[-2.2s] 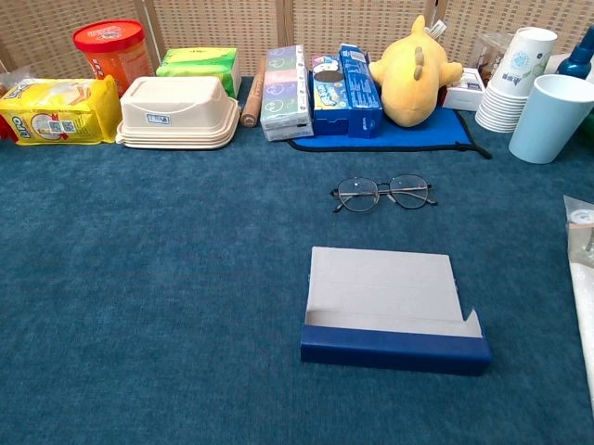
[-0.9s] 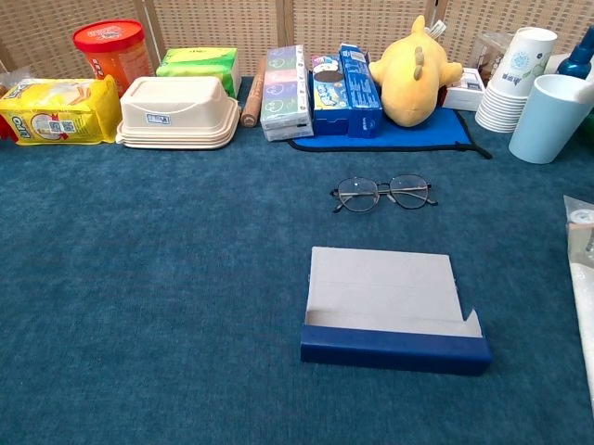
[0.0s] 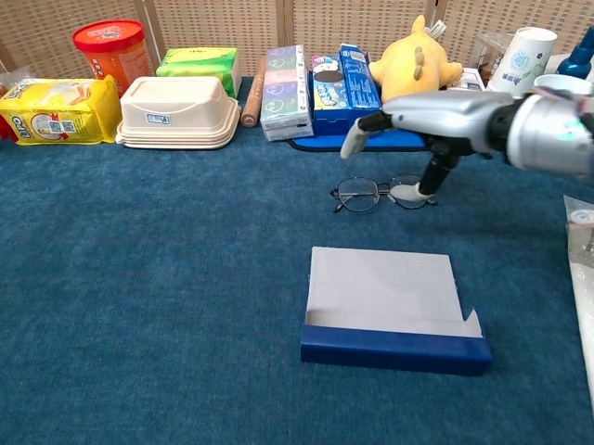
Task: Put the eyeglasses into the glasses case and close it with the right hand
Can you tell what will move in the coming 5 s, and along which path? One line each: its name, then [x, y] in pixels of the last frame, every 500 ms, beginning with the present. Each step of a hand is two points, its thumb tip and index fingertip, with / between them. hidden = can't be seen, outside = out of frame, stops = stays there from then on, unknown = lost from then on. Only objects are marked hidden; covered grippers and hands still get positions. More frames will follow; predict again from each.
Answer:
thin-framed eyeglasses: [383, 194] [383, 194] [383, 194] [382, 194] [376, 195] [371, 209] [375, 234] [380, 248] stops
silver five-fingered robot hand: [394, 192]/[344, 155] [381, 199]/[345, 173] [391, 198]/[367, 186] [389, 198]/[376, 193] [381, 201]/[373, 197] [378, 209]/[373, 204] [394, 227]/[389, 220] [411, 235]/[394, 221] [399, 226]/[357, 200] [400, 244]/[356, 221] [396, 252]/[360, 235]

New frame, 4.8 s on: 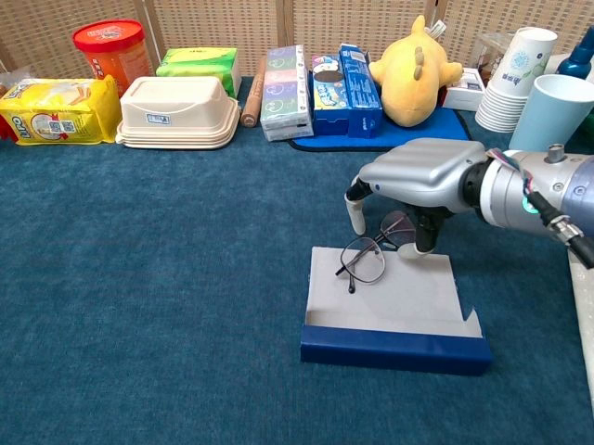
thin-framed eyeglasses: [380, 248] [380, 248] [368, 244] [362, 242] [364, 228] [399, 235] [417, 270] [412, 282] stops
silver five-fingered robot hand: [401, 251]/[360, 232] [386, 253]/[359, 242] [371, 246]/[351, 239] [364, 244]/[355, 241] [367, 231]/[361, 223] [402, 239]/[395, 231] [419, 270]/[410, 260] [413, 257]/[376, 235] [475, 232]/[429, 197] [485, 255]/[438, 220] [463, 279]/[414, 245]

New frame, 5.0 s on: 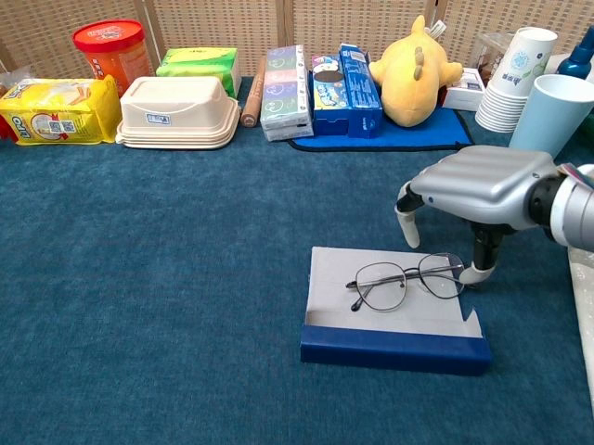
thin-framed eyeglasses: [412, 282] [412, 282] [412, 282] [401, 281] [392, 280] [390, 280] [398, 296] [397, 305] [399, 314] [403, 332] [403, 332]
blue glasses case with grey lining: [390, 312] [390, 312] [390, 312] [390, 312] [390, 312] [390, 312] [390, 312] [390, 312] [392, 318] [399, 332] [399, 332]
silver five-fingered robot hand: [463, 279]/[414, 245] [460, 282]/[411, 248] [476, 253]/[429, 220] [453, 257]/[403, 226] [427, 245]/[379, 214] [394, 254]/[347, 227] [408, 278]/[353, 253] [404, 291]/[348, 266] [403, 298]/[346, 274] [405, 311]/[344, 288] [407, 299]/[338, 269]

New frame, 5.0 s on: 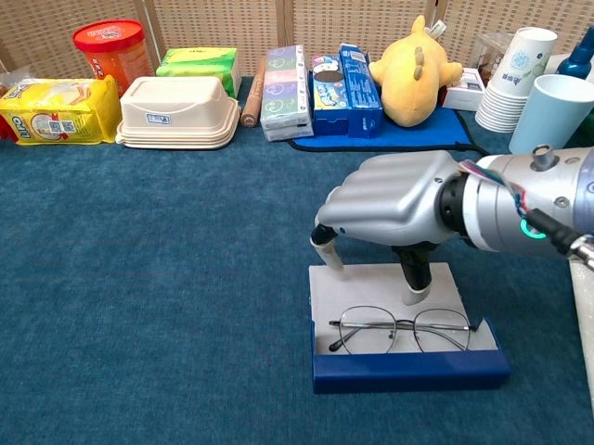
thin-framed eyeglasses: [403, 332] [403, 332] [403, 332] [403, 332] [401, 328] [394, 296] [385, 268] [383, 261] [394, 246] [406, 238] [424, 237]
blue glasses case with grey lining: [399, 332] [399, 332] [399, 332] [399, 332] [398, 328] [390, 297] [389, 273] [391, 263] [411, 250] [424, 248] [440, 249]
silver five-fingered robot hand: [407, 299]/[338, 269] [406, 307]/[305, 261] [399, 336]/[271, 272] [394, 379]/[250, 298] [385, 391]/[241, 307] [349, 334]/[229, 252] [320, 283]/[223, 203] [303, 247]/[220, 169] [335, 200]/[267, 124] [365, 184]/[305, 116] [405, 179]/[346, 118]

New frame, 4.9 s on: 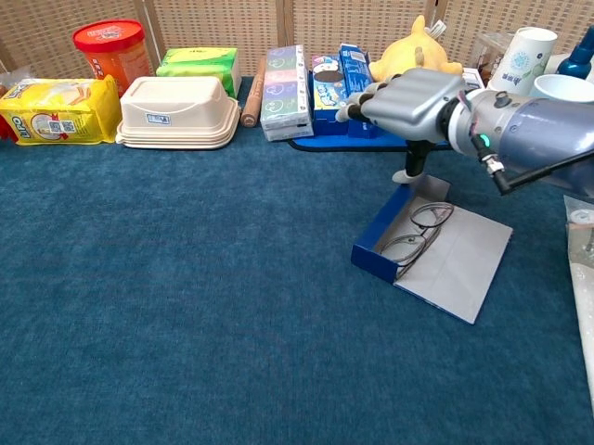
thin-framed eyeglasses: [420, 236] [440, 242] [444, 244] [444, 244] [444, 244] [446, 249] [448, 272] [440, 296] [440, 296] [443, 301] [453, 323]
blue glasses case with grey lining: [436, 248] [456, 257] [459, 261] [459, 261] [459, 261] [460, 266] [462, 293] [455, 321] [455, 321] [458, 328] [473, 357]
silver five-fingered robot hand: [395, 178]/[338, 118] [443, 184]/[379, 118] [459, 194]/[387, 114] [397, 167]/[385, 129] [403, 189]/[407, 167] [441, 217]/[451, 197] [463, 245]/[470, 221] [458, 271]/[457, 235] [433, 266]/[407, 207] [438, 300]/[416, 243] [450, 335]/[423, 271]

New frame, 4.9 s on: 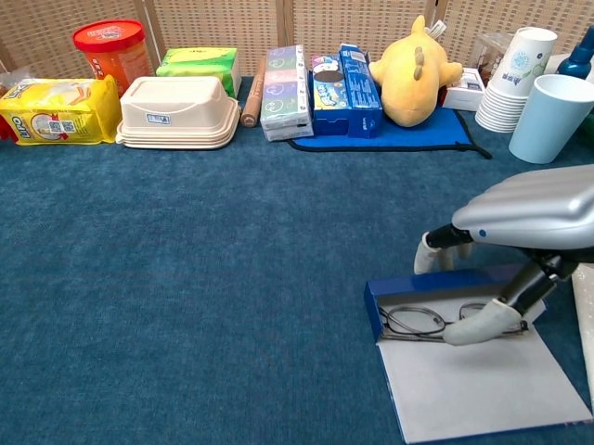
thin-framed eyeglasses: [453, 322] [454, 326] [453, 338] [450, 359] [446, 367] [446, 367] [446, 367] [444, 364] [444, 363] [443, 355] [443, 354]
blue glasses case with grey lining: [473, 356] [474, 360] [472, 372] [468, 391] [467, 398] stops
silver five-fingered robot hand: [447, 336]/[420, 272] [462, 330]/[438, 269] [474, 344]/[450, 279] [472, 376]/[443, 300] [458, 372]/[408, 272] [451, 366]/[374, 235] [445, 382]/[363, 251] [438, 374]/[357, 246] [458, 378]/[374, 249] [458, 366]/[374, 245] [462, 375]/[369, 247]

